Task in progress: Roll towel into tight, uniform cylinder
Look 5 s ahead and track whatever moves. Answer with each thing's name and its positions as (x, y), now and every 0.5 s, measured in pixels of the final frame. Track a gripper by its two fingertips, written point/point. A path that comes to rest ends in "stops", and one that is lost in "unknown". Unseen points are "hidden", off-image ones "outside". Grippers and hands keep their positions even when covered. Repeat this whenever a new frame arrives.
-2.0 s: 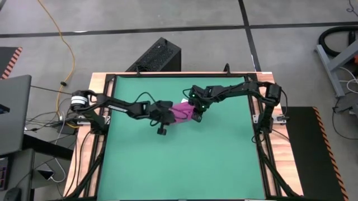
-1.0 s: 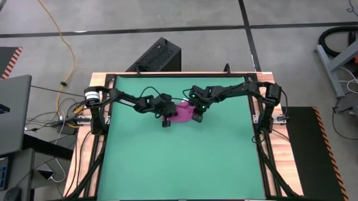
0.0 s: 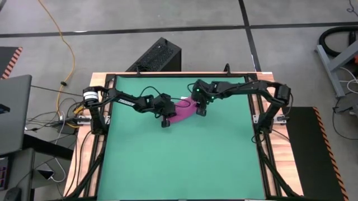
magenta towel with white tag: (179, 112) (180, 112) (179, 112) (178, 115) (176, 110) (175, 108) (175, 108) (175, 109) (175, 109) (177, 112) (178, 120)
robot's left gripper: (172, 117)/(172, 117) (172, 117)/(172, 117) (171, 119)/(171, 119) (169, 124)/(169, 124) (167, 117)/(167, 117) (166, 114)/(166, 114) (169, 114)/(169, 114) (171, 114)/(171, 114) (177, 110)/(177, 110) (172, 113)/(172, 113) (164, 118)/(164, 118)
robot's right gripper: (194, 107)/(195, 102) (191, 113)/(190, 106) (193, 114)/(192, 108) (191, 118)/(190, 112) (195, 111)/(193, 104) (194, 115)/(193, 108) (189, 101)/(189, 101) (186, 102)/(186, 101) (190, 102)/(190, 102) (193, 112)/(193, 112) (193, 126)/(193, 126)

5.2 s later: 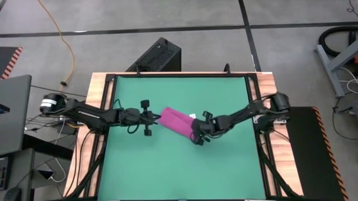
robot's left gripper: (162, 116)/(162, 116) (162, 118)/(162, 120) (162, 117)/(162, 121) (164, 120)/(163, 124) (174, 117)/(173, 120) (176, 113)/(174, 115) (171, 121)/(169, 123) (168, 126)/(167, 128) (165, 129)/(163, 131) (164, 132)/(163, 134) (163, 134)/(162, 136)
robot's right gripper: (194, 128)/(194, 127) (192, 135)/(192, 132) (190, 139)/(190, 130) (193, 135)/(194, 129) (194, 135)/(194, 133) (196, 138)/(196, 136) (199, 137)/(199, 136) (198, 137)/(198, 135) (198, 130)/(199, 129) (198, 124)/(198, 123) (197, 118)/(197, 117)

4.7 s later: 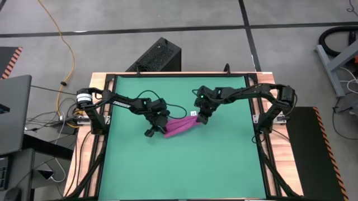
magenta towel with white tag: (182, 125) (181, 123) (181, 114) (181, 113) (181, 113) (181, 112) (182, 111) stops
robot's left gripper: (163, 133)/(162, 135) (163, 134)/(162, 136) (162, 135)/(160, 137) (165, 126)/(165, 127) (173, 124)/(173, 124) (173, 111)/(173, 111) (171, 110)/(171, 110) (169, 111)/(169, 111) stops
robot's right gripper: (197, 122)/(197, 121) (195, 117)/(196, 116) (195, 111)/(195, 110) (195, 110)/(196, 109) (195, 111)/(196, 110) (195, 111)/(196, 110) (195, 112)/(196, 111) (197, 106)/(198, 105) (199, 101)/(201, 99) (190, 101)/(192, 98) (196, 104)/(196, 103)

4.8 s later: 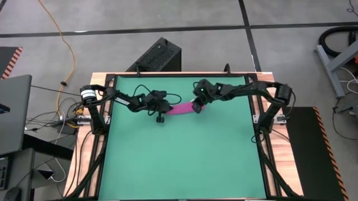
magenta towel with white tag: (183, 108) (183, 110) (184, 118) (185, 124) stops
robot's left gripper: (169, 112)/(169, 112) (169, 111)/(169, 111) (169, 119)/(169, 119) (169, 126)/(169, 126) (169, 128)/(169, 128) (169, 128)/(169, 128) (168, 124)/(168, 124) (176, 120)/(176, 120) (185, 122)/(185, 122) (181, 125)/(181, 125) (179, 126)/(179, 126)
robot's right gripper: (192, 103)/(192, 102) (198, 109)/(199, 108) (198, 119)/(199, 119) (201, 125)/(202, 124) (200, 120)/(200, 119) (193, 122)/(194, 122) (193, 127)/(193, 126) stops

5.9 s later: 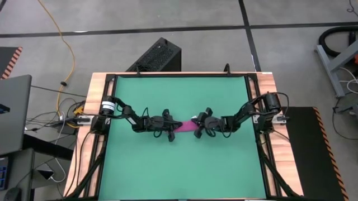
robot's left gripper: (179, 127)/(179, 127) (181, 126)/(181, 126) (179, 121)/(179, 121) (178, 119)/(178, 119) (180, 127)/(180, 127) (180, 123)/(180, 123) (174, 126)/(174, 126) stops
robot's right gripper: (192, 120)/(193, 120) (194, 120)/(195, 120) (193, 119)/(193, 119) (193, 112)/(193, 111) (190, 121)/(191, 121) (189, 125)/(189, 124) stops

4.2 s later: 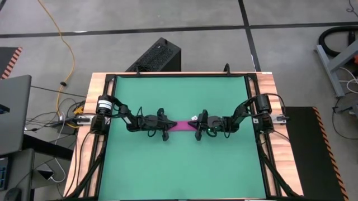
robot's left gripper: (175, 125)/(175, 125) (175, 125)/(175, 125) (175, 125)/(175, 125) (175, 125)/(175, 125) (177, 125)/(177, 125) (176, 122)/(176, 122) (176, 120)/(176, 120) (151, 103)/(151, 103) (144, 103)/(144, 103) stops
robot's right gripper: (190, 127)/(190, 126) (190, 127)/(190, 126) (190, 127)/(190, 126) (190, 127)/(190, 126) (188, 126)/(188, 125) (189, 122)/(189, 122) (191, 118)/(192, 117) (216, 110)/(216, 109) (222, 108)/(223, 107) (229, 105)/(229, 105) (225, 110)/(225, 110)

